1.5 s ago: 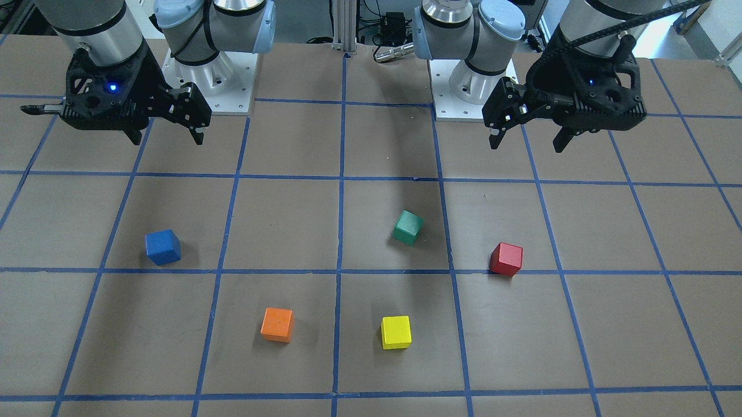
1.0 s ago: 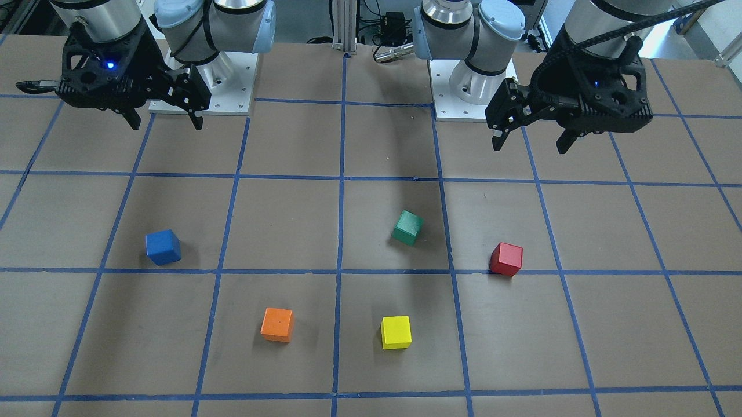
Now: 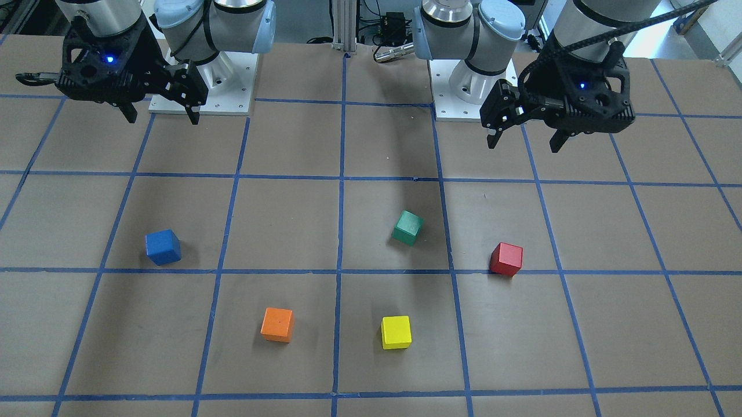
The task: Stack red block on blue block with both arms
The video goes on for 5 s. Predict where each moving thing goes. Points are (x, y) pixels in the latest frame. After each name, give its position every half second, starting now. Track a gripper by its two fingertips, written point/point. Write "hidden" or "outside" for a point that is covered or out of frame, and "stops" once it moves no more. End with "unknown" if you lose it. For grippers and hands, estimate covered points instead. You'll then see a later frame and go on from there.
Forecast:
red block: (506, 258) (506, 258) (506, 258) (506, 258) (505, 258) (503, 260) (486, 260) (422, 259) (358, 257) (343, 259) (343, 262)
robot's left gripper: (551, 147)/(493, 144) (563, 181)/(507, 178) (573, 227)/(522, 220) (553, 257)/(509, 246) (534, 266)/(494, 254) (521, 270)/(497, 263) (484, 267)/(458, 263) (387, 252)/(359, 251) (362, 253)/(336, 251) (361, 257)/(333, 255) (403, 255)/(357, 251)
robot's right gripper: (195, 122)/(138, 120) (194, 122)/(137, 121) (193, 123)/(136, 121) (194, 125)/(136, 123) (196, 124)/(138, 122) (193, 125)/(135, 123) (191, 126)/(133, 124) (191, 126)/(133, 125) (191, 127)/(133, 125) (190, 131)/(132, 130) (194, 144)/(137, 143)

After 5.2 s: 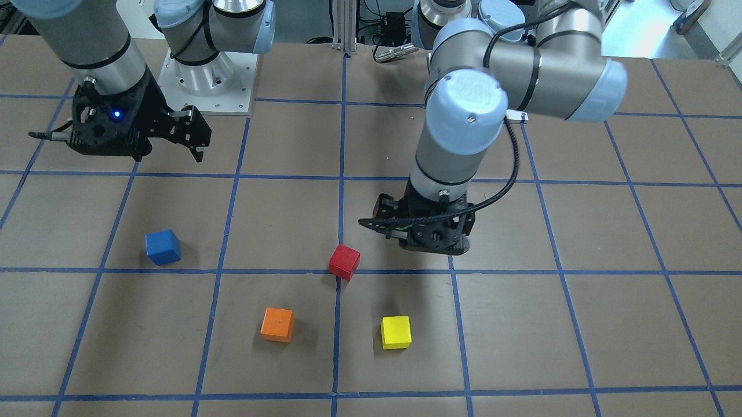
red block: (343, 262) (343, 262) (343, 262) (343, 262) (344, 263) (344, 265) (343, 267) (331, 267) (256, 252) (181, 237) (152, 235)
robot's left gripper: (438, 242)/(388, 236) (531, 174)/(475, 167) (557, 147)/(499, 141) stops
robot's right gripper: (200, 158)/(144, 157) (226, 204)/(173, 205) (290, 233)/(240, 230) (340, 253)/(295, 245) (357, 256)/(315, 246) (362, 258)/(323, 248) (358, 260)/(330, 253) (356, 263)/(331, 258) (304, 252)/(275, 246) (198, 231)/(166, 229) (151, 219)/(120, 222)

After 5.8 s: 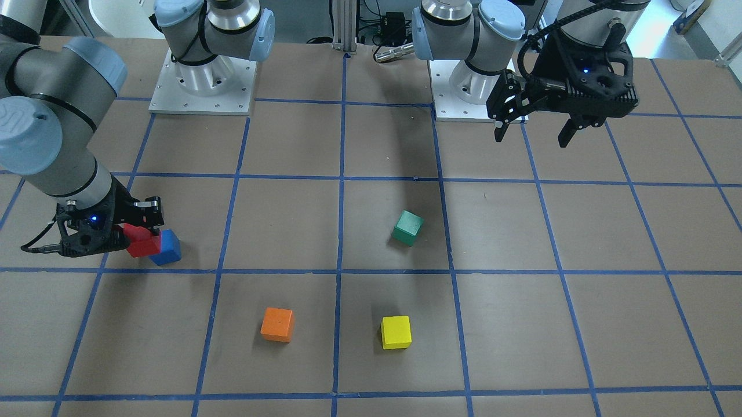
robot's right gripper: (156, 231)/(127, 236) (166, 229)/(138, 234) (169, 225)/(142, 230) (166, 226)/(139, 231) (166, 226)/(139, 230) (171, 224)/(131, 231) (165, 221)/(117, 228) (139, 193)/(82, 198) (176, 175)/(114, 177) (219, 165)/(159, 164) (213, 162)/(154, 161)

